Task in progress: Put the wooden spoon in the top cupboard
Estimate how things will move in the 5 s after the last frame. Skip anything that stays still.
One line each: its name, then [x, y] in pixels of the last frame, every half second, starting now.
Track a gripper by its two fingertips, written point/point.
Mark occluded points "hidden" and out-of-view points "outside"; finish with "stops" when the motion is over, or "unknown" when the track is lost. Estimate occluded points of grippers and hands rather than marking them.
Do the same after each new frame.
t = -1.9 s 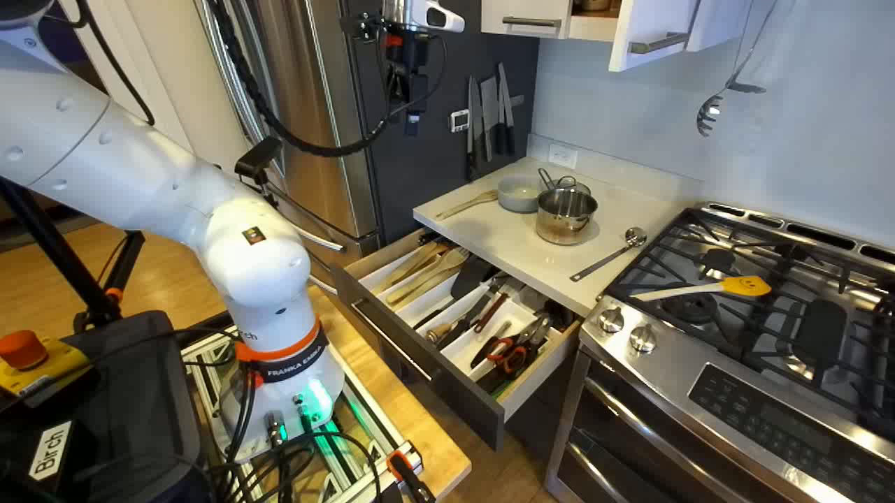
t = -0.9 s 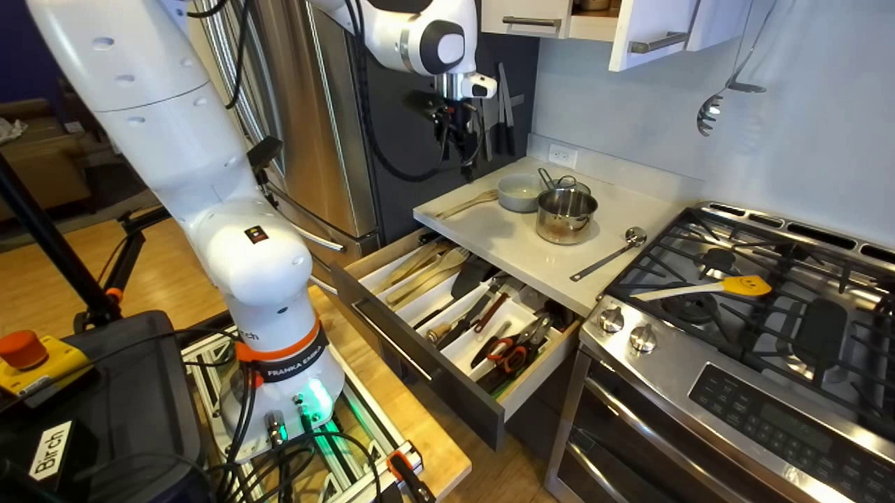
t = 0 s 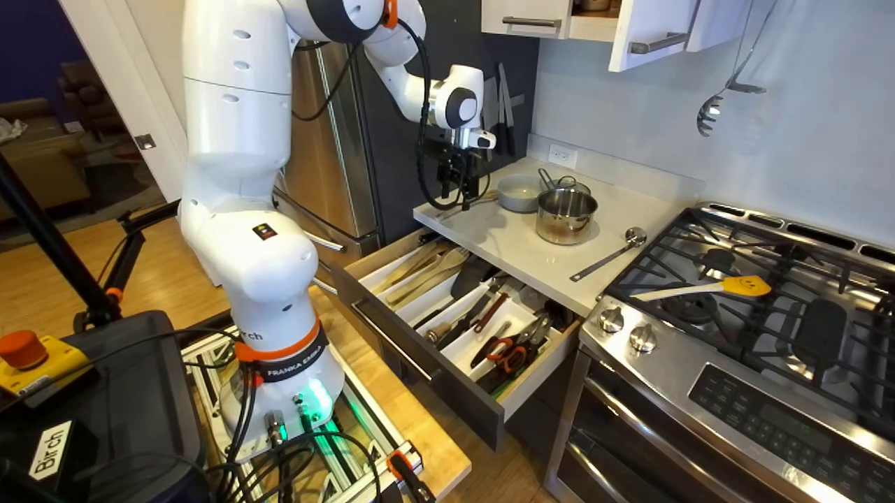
wooden spoon: [470, 203] [470, 203] [470, 203] [470, 203] [470, 203] [470, 200] [470, 179] [472, 150] [475, 121] [499, 79] [532, 31]
gripper: [466, 211]/[447, 200] [471, 195]/[450, 185] [465, 200]/[449, 193] [460, 213]/[447, 205] [460, 214]/[453, 209] [460, 210]/[456, 206] [455, 191]/[451, 187] [452, 166]/[448, 162] [447, 136]/[442, 130] [460, 107]/[455, 101] [507, 54]/[501, 49]

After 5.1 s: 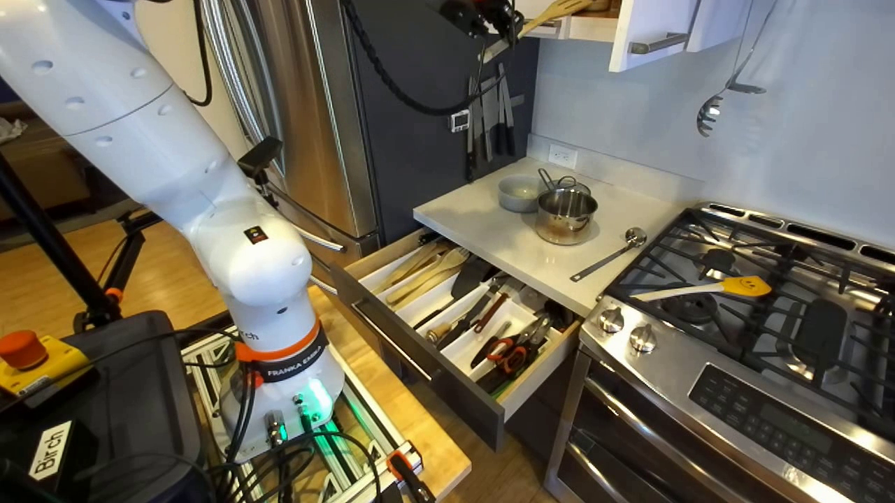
wooden spoon: [543, 18] hidden [576, 6] [589, 3] hidden [600, 4] hidden hidden hidden hidden [600, 14]
gripper: [516, 44]/[509, 40] outside [570, 16]/[562, 14] outside outside outside outside outside [609, 7]/outside [615, 8]/outside outside

